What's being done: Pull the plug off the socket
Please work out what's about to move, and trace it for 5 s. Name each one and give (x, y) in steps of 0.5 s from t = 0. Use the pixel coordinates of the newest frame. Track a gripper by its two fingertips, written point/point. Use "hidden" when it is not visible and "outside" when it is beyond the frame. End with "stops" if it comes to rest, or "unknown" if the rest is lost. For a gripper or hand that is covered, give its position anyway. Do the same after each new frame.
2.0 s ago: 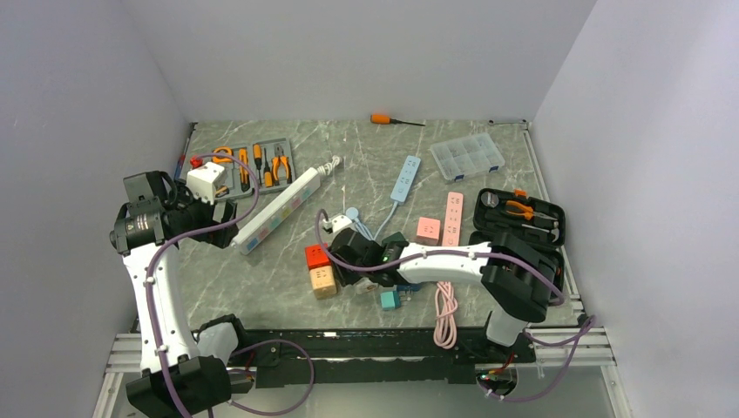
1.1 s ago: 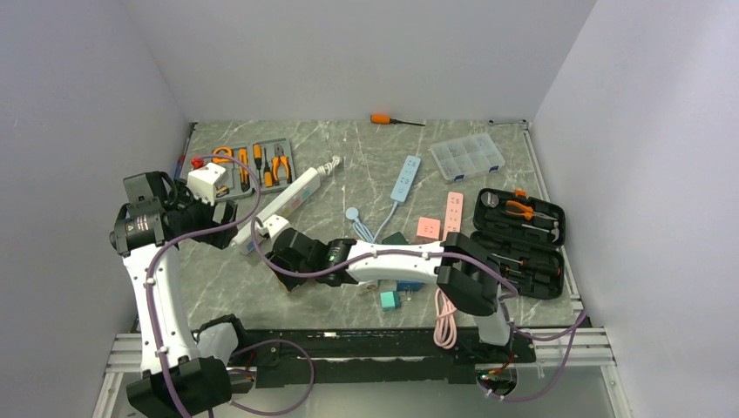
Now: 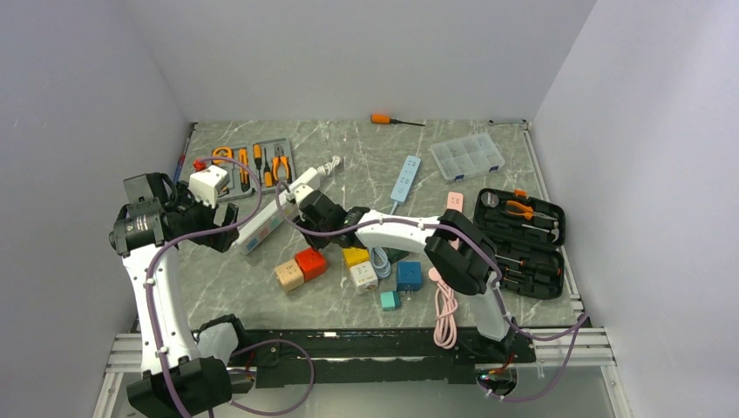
red cube socket: (311, 263) (306, 283) (306, 284) (306, 289) hidden hidden (315, 250) (303, 253) (291, 261) (291, 266) (299, 270)
beige cube socket: (289, 275) (292, 266) (292, 266) (292, 269) (294, 272) (295, 257) (295, 239) (282, 246) (270, 255) (271, 258) (280, 258)
robot's left gripper: (206, 219)/(238, 234) (207, 219)/(239, 234) (207, 218)/(239, 234) (209, 220)/(240, 237) (209, 217)/(240, 235) (231, 221)/(255, 251) (258, 227)/(267, 263) (272, 239)/(279, 275) (276, 246)/(282, 280) (284, 255)/(284, 278) (290, 256)/(288, 278)
robot's right gripper: (308, 243)/(314, 237) (315, 268)/(331, 253) (301, 270)/(327, 247) (297, 298)/(320, 271) (297, 295)/(312, 276) (319, 273)/(335, 256) (310, 269)/(320, 251) (302, 272)/(309, 254) (293, 280)/(299, 262) (292, 285)/(299, 267) (300, 286)/(308, 269)

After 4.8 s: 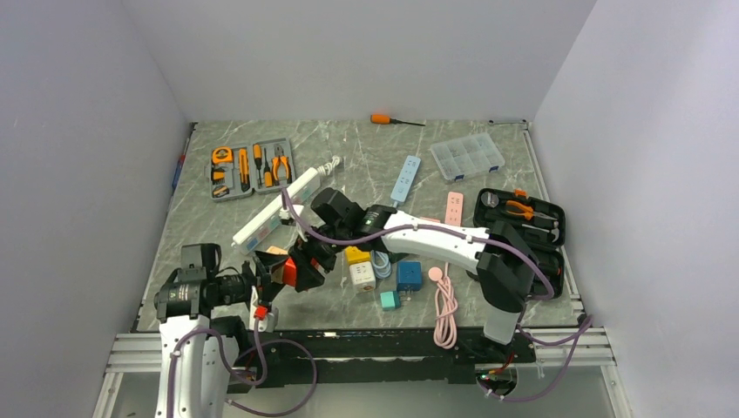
red cube socket: (294, 271) (308, 267) (329, 272) (362, 263) (395, 254) (424, 246) (426, 249) (427, 250) hidden hidden (426, 247)
beige cube socket: (275, 260) (292, 255) (301, 251) hidden hidden hidden hidden hidden hidden hidden hidden
robot's left gripper: (287, 258)/(285, 281) (301, 256)/(295, 274) (310, 251)/(301, 266) (293, 242)/(283, 259) (304, 245)/(300, 268) (325, 244)/(321, 268) (331, 246)/(327, 270) (370, 247)/(363, 272) (413, 278)/(401, 300) (436, 297)/(423, 317) (437, 281)/(423, 311)
robot's right gripper: (298, 288)/(305, 271) (310, 286)/(319, 268) (328, 290)/(337, 272) (341, 290)/(350, 274) (393, 234)/(413, 230) (413, 247)/(434, 247) (415, 239)/(436, 239) (409, 245)/(440, 245) (434, 189)/(468, 196) (443, 205)/(476, 215) (442, 205)/(474, 215)

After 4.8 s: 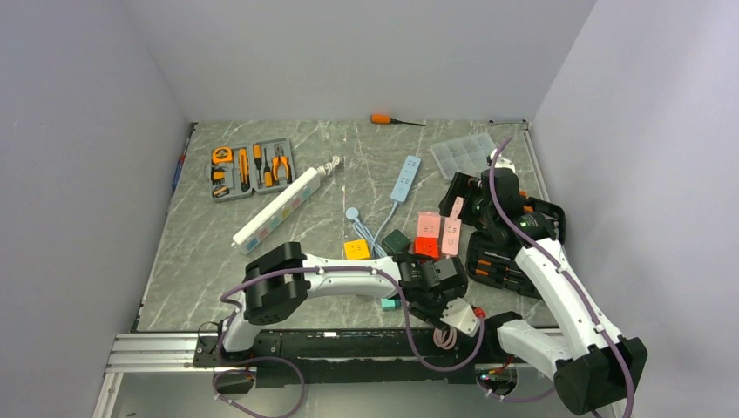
yellow cube socket: (356, 252) (356, 252) (356, 252) (356, 252) hidden hidden hidden (349, 255) (349, 254) (347, 258) (345, 264)
white cube socket: hidden hidden (363, 276) (363, 276) hidden hidden hidden (326, 251) stops
robot's left gripper: (437, 292)/(426, 312) (430, 269)/(419, 302) (362, 189)/(364, 233) (244, 190)/(272, 213) (231, 199)/(261, 216) (229, 202)/(260, 219) (208, 194)/(243, 211) stops
robot's right gripper: (442, 204)/(474, 214) (440, 205)/(472, 215) (409, 207)/(443, 209) (376, 258)/(387, 254) (373, 275)/(380, 272) (329, 287)/(338, 281) (308, 279)/(330, 260) (324, 255)/(349, 236) (325, 257)/(347, 236) (331, 263)/(352, 241) (331, 279)/(350, 257)

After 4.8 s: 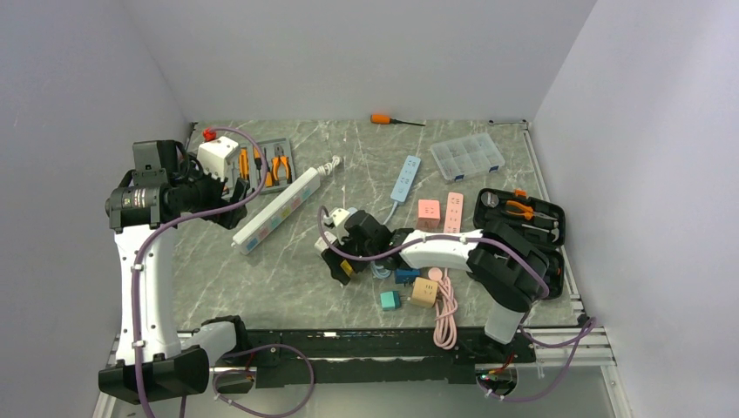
yellow cube socket: (345, 264) hidden hidden hidden (341, 271) (326, 268) (307, 263) (288, 259) (282, 261) (283, 266) (291, 269)
white cube socket: (328, 246) (328, 245) (327, 246) (323, 261) (321, 265) (306, 263) (285, 260) (266, 257) (261, 259) hidden (273, 266)
robot's left gripper: (213, 194)/(246, 212) (215, 196)/(247, 215) (219, 201)/(250, 223) (248, 223)/(267, 259) (271, 240)/(280, 279) (280, 250)/(283, 284) (282, 244)/(286, 277) (280, 242)/(284, 264) (275, 246)/(278, 267) (277, 247)/(280, 268) (283, 249)/(283, 269)
robot's right gripper: (332, 276)/(352, 254) (333, 274)/(354, 254) (336, 272)/(352, 256) (334, 277)/(349, 261) (344, 287)/(358, 273) (317, 278)/(332, 264) (298, 278)/(311, 264) (288, 276)/(301, 262) (283, 278)/(295, 263) (277, 286)/(288, 269) (285, 287)/(295, 270)

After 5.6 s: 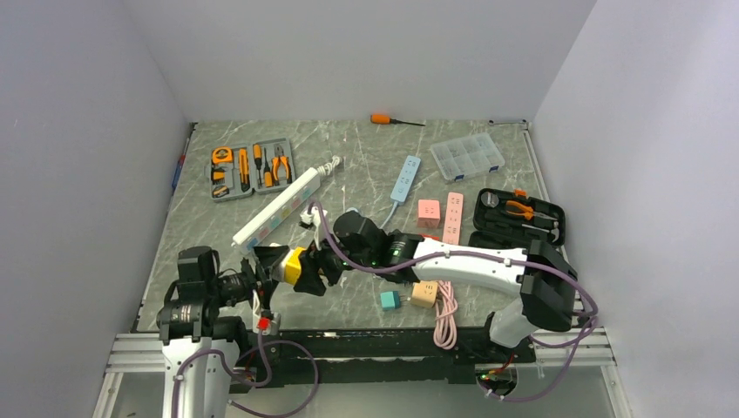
yellow cube socket: (296, 266) (328, 260) (369, 238) hidden hidden hidden (412, 234) stops
white cube socket: (274, 263) (267, 254) hidden hidden hidden hidden hidden hidden hidden (352, 277) (352, 277)
robot's left gripper: (287, 249)/(286, 267) (271, 244)/(267, 262) (300, 234)/(298, 257) (340, 247)/(338, 269) (345, 256)/(344, 278) (346, 255)/(344, 278) (348, 257)/(347, 279) (354, 270)/(355, 291) (355, 267)/(358, 298) (338, 200)/(350, 229) (250, 171)/(277, 183)
robot's right gripper: (295, 287)/(306, 270) (320, 296)/(331, 278) (365, 241)/(383, 234) (400, 235)/(421, 233) (398, 226)/(419, 225) (401, 237)/(421, 235) (393, 222)/(425, 220) (400, 217)/(434, 216) (404, 227)/(438, 226) (415, 215)/(448, 217) (478, 190)/(509, 205)

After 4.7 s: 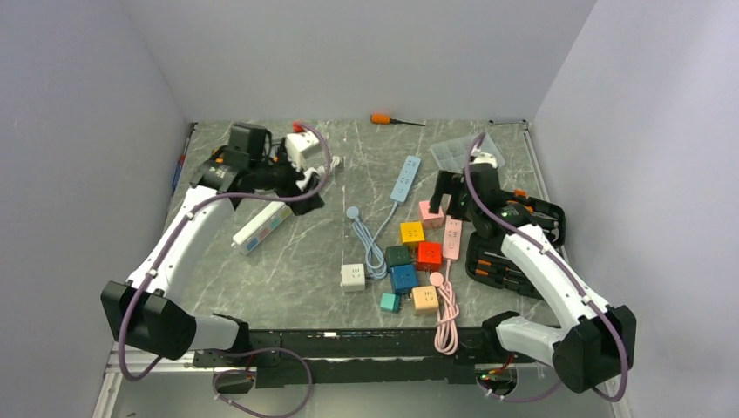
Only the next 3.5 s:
robot's left gripper: (307, 180)/(325, 204) (227, 180)/(257, 185) (223, 207)/(254, 208) (232, 209)/(264, 213) (238, 207)/(270, 216) (230, 191)/(263, 196) (230, 196)/(263, 201) (230, 197)/(263, 201)
robot's right gripper: (432, 201)/(465, 207) (487, 202)/(519, 216) (499, 198)/(528, 216) (492, 203)/(522, 218) (479, 206)/(511, 215) stops

